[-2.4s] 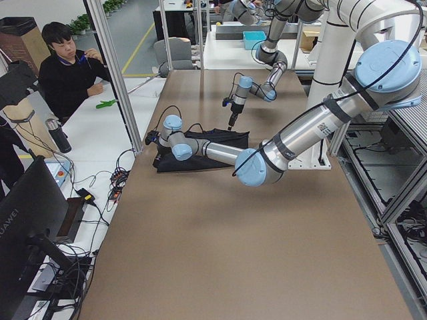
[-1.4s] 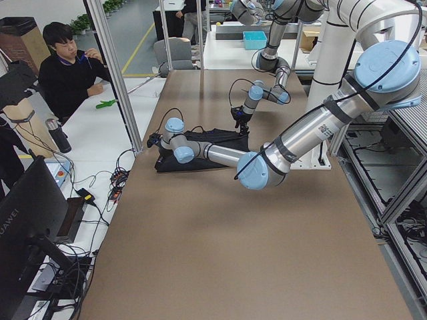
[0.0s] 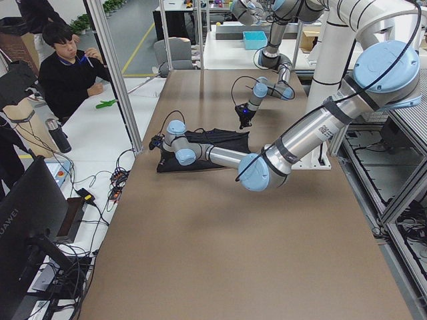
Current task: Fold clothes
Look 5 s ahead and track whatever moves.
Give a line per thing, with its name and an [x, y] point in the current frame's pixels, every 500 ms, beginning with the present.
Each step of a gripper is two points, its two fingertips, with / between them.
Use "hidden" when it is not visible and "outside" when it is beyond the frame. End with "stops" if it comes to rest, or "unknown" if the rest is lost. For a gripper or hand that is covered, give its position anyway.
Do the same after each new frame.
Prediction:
right gripper: [241, 129]/[250, 126] [240, 132]/[248, 130] [240, 135]/[247, 133] [240, 133]/[246, 132] [240, 130]/[245, 128] [240, 129]/[245, 127] [240, 127]/[244, 126] [243, 128]/[248, 127] [249, 131]/[255, 129] stops

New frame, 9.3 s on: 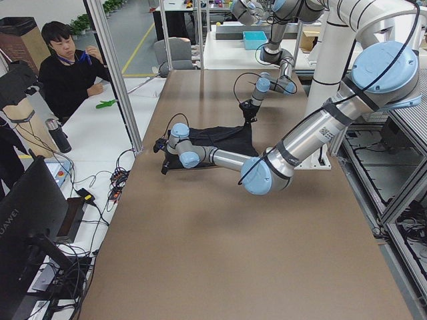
right gripper: [248, 124]/[252, 123] [244, 125]/[248, 124] [239, 126]/[243, 124] [235, 127]/[239, 125] [229, 130]/[234, 128] [225, 132]/[230, 130] [225, 130]/[229, 129] [225, 127]/[229, 126] [224, 125]/[228, 124] [219, 126]/[222, 125] [213, 128]/[217, 127]

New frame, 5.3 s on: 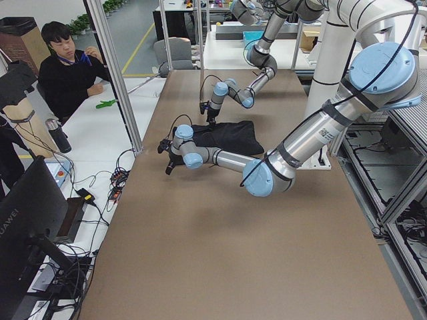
left gripper: [169, 175]/[166, 173] [169, 175]/[166, 173] [169, 175]/[166, 173] [169, 175]/[167, 173] [170, 175]/[167, 173] [170, 175]/[167, 173] [170, 175]/[168, 173] [171, 175]/[168, 173] [178, 173]/[176, 171] [194, 170]/[192, 169] [210, 167]/[207, 166]
right gripper: [210, 129]/[213, 127] [208, 128]/[211, 127] [205, 127]/[208, 126] [198, 120]/[202, 119] [194, 122]/[198, 121] [190, 125]/[194, 124] [187, 125]/[190, 124] [185, 120]/[188, 119] [184, 117]/[186, 116] stops

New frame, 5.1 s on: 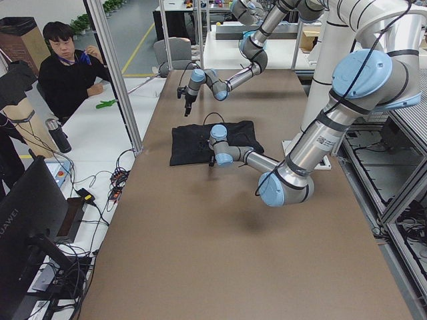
black garment: [215, 142] [212, 146] [209, 151] [206, 155] stops
left gripper: [211, 167]/[209, 165] [208, 168]/[206, 166] [204, 169]/[202, 168] [199, 173]/[197, 171] [205, 175]/[203, 172] [223, 175]/[223, 172] [241, 176]/[243, 171] [253, 177]/[255, 171] [254, 178]/[255, 173] stops
right gripper: [185, 117]/[188, 115] [185, 117]/[188, 116] [186, 117]/[188, 116] [186, 117]/[189, 116] [192, 119]/[195, 118] [204, 121]/[209, 121] [216, 124]/[223, 124] [224, 126]/[232, 126] stops

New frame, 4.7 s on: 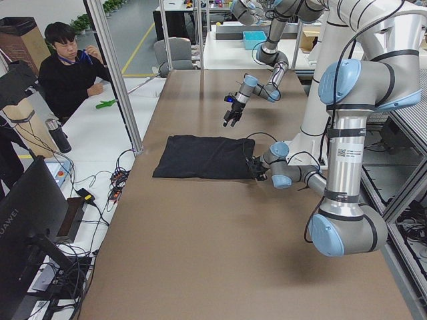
black garment: [205, 157] [205, 157] [205, 157] [205, 157] [205, 157] [205, 157] [205, 157] [205, 157] [208, 155] [214, 151] [221, 146]
left gripper: [256, 181]/[255, 175] [256, 178]/[255, 174] [256, 175]/[254, 172] [256, 174]/[254, 171] [256, 174]/[254, 171] [256, 174]/[254, 171] [256, 173]/[254, 171] [256, 173]/[254, 171] [254, 167]/[252, 165] [249, 154]/[247, 152] [243, 142]/[241, 139]
right gripper: [224, 126]/[232, 126] [228, 129]/[236, 129] [232, 132]/[239, 131] [234, 136]/[241, 135] [236, 139]/[242, 139] [236, 139]/[239, 139] [236, 139]/[239, 139] [236, 139]/[238, 139] [237, 135]/[239, 135] [239, 127]/[242, 127] [242, 119]/[245, 119]

